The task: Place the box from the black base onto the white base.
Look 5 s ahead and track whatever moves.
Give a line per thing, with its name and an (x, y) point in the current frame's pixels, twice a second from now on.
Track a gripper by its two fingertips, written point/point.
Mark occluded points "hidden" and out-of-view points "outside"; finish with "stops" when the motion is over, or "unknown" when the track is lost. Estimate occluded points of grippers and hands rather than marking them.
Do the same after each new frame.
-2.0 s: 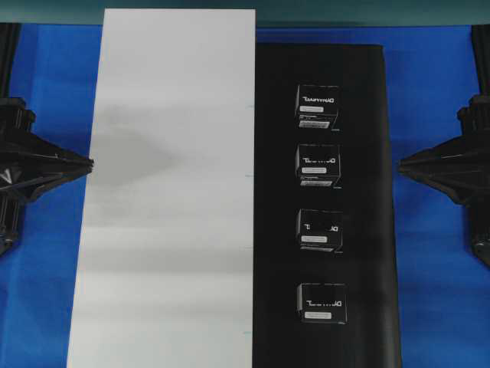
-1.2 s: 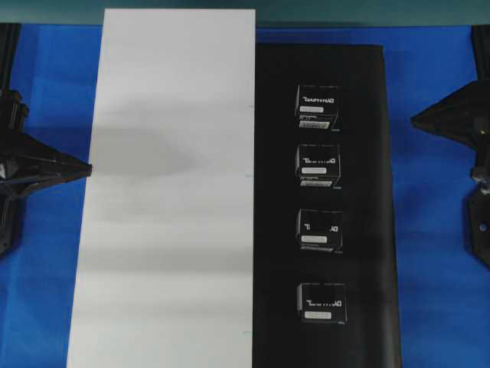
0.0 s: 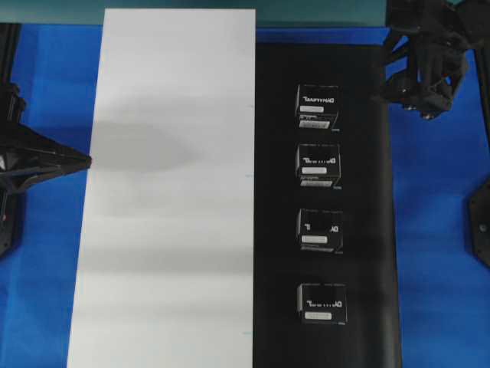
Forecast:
small black box with white labels: (317, 107) (317, 107) (317, 107) (316, 107) (315, 107) (315, 108) (314, 108) (314, 108) (319, 101) (312, 89) (281, 68)
robot's left gripper: (71, 148)/(71, 148) (73, 144)/(73, 144) (74, 142)/(74, 142) (74, 141)/(74, 141) (74, 141)/(74, 141) (80, 143)/(80, 143) stops
robot's right gripper: (372, 103)/(374, 64) (353, 116)/(352, 69) (341, 127)/(338, 81) (335, 127)/(333, 81) (337, 124)/(335, 78) (336, 123)/(333, 77) (312, 135)/(309, 90) (308, 134)/(306, 91) (315, 129)/(313, 105) (322, 106)/(319, 81) (288, 81)/(285, 53)

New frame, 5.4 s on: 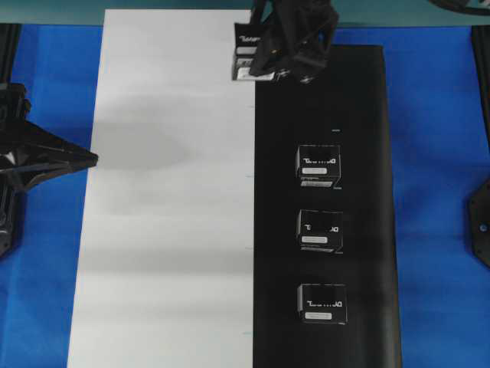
small black box with white labels: (256, 52) (238, 65) (237, 72) (233, 77) stops
robot's left gripper: (80, 144)/(80, 144) (80, 145)/(80, 145) (81, 145)/(81, 145) (78, 146)/(78, 146) (78, 146)/(78, 146) (78, 147)/(78, 147) (77, 147)/(77, 147) (67, 142)/(67, 142) (73, 145)/(73, 145) (78, 147)/(78, 147) (78, 151)/(78, 151)
robot's right gripper: (253, 69)/(250, 40) (232, 81)/(232, 54) (230, 89)/(230, 63) (226, 94)/(225, 67) (225, 93)/(226, 67) (224, 105)/(226, 56) (221, 92)/(224, 41) (248, 81)/(248, 22) (312, 96)/(316, 31) (367, 127)/(370, 60) (388, 161)/(388, 93)

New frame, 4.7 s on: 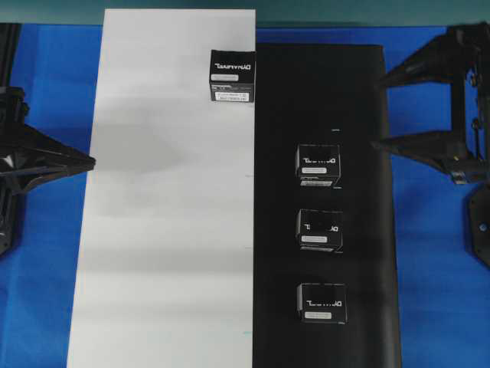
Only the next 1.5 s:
robot's right gripper: (378, 145)/(379, 77) (393, 161)/(394, 94) (400, 164)/(401, 98) (399, 164)/(400, 98)

